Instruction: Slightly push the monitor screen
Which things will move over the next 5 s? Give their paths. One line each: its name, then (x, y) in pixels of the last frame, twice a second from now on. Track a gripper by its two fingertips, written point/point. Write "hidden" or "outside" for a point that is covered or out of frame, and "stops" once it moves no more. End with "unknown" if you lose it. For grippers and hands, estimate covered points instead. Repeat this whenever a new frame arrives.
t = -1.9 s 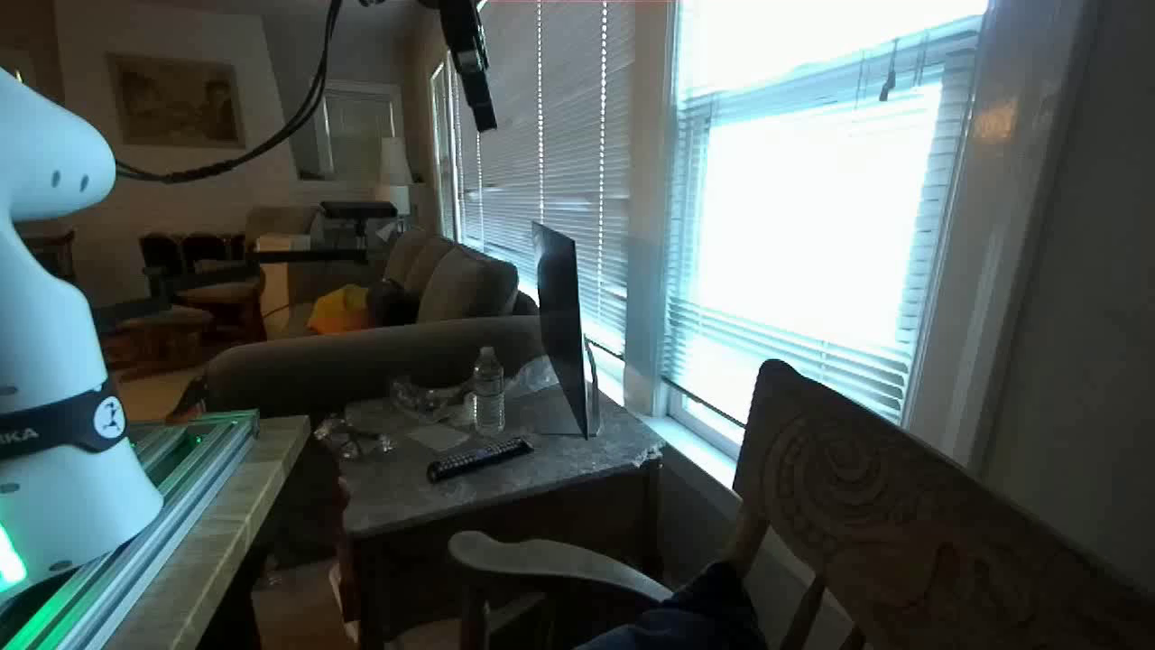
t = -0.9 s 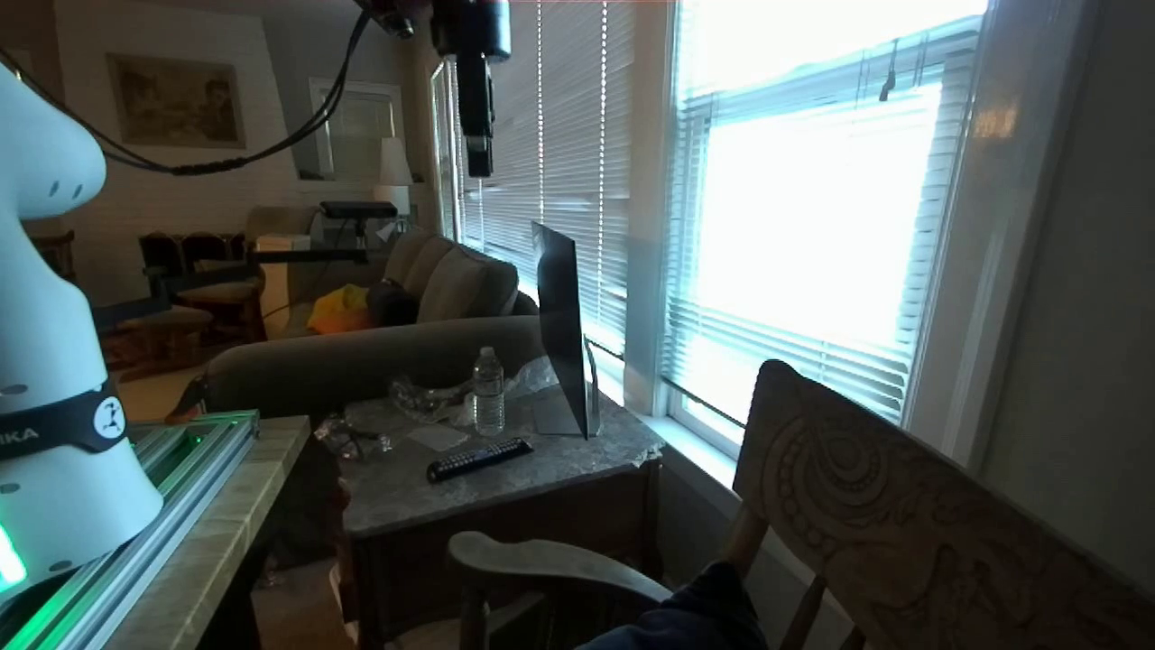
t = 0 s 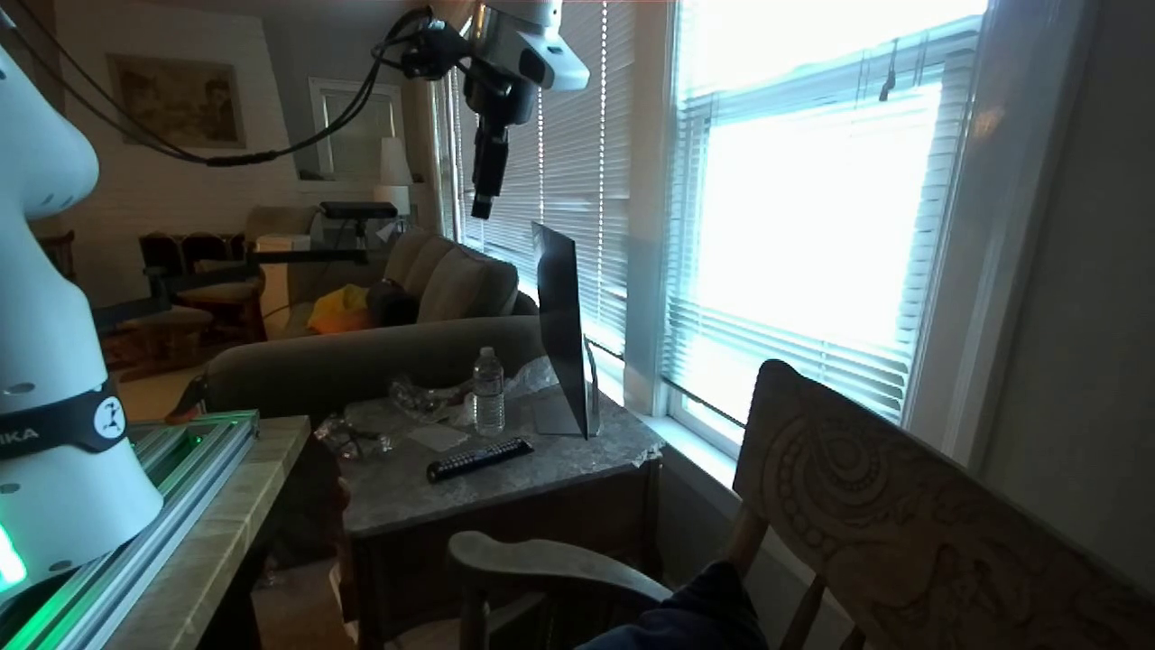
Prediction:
gripper: (480, 217)/(481, 186) (480, 217)/(480, 186) (484, 219)/(484, 189) (498, 244)/(497, 215) (510, 252)/(508, 238) (521, 238)/(521, 238) (537, 244)/(537, 243) (551, 254)/(551, 253) (563, 251)/(563, 251) stops

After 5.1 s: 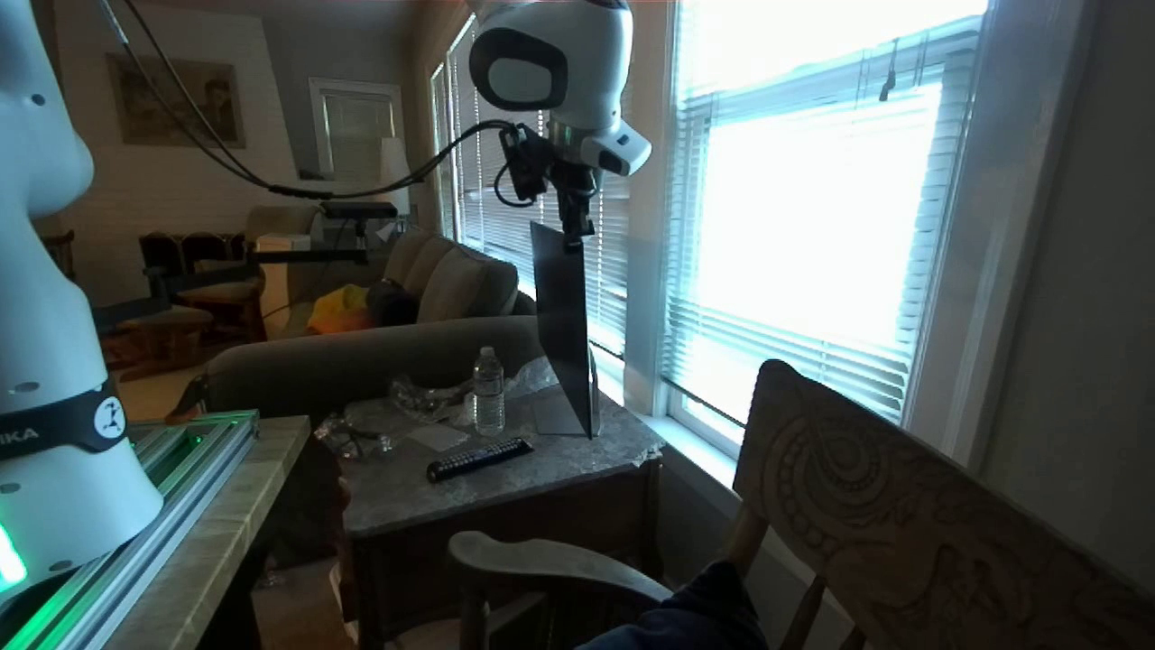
gripper: (570, 253)/(570, 253) (572, 254)/(572, 254) (573, 254)/(573, 254) (580, 254)/(580, 254) (586, 255)/(586, 255) (587, 255)/(587, 254) (599, 254)/(598, 254) (605, 254)/(605, 254) (606, 254)/(606, 254) (610, 252)/(610, 252) (615, 250)/(615, 249)

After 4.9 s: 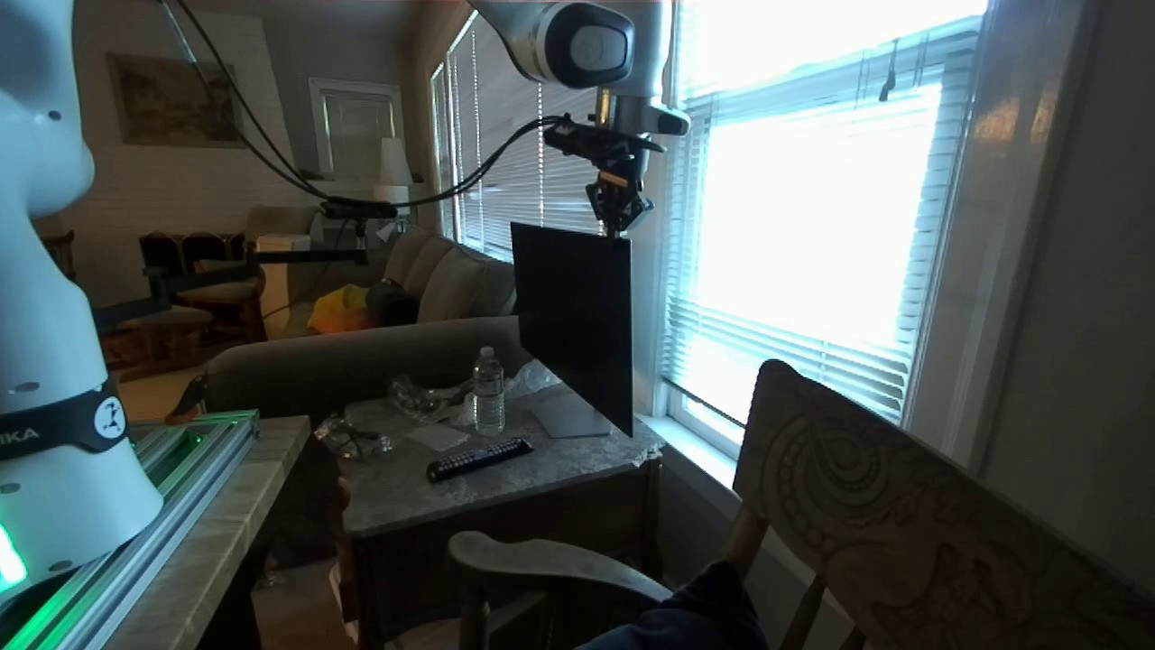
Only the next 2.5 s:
gripper: (614, 250)/(614, 250) (618, 249)/(618, 249) (602, 244)/(601, 243) (563, 209)/(562, 209) (552, 168)/(538, 163) (548, 130)/(522, 124)

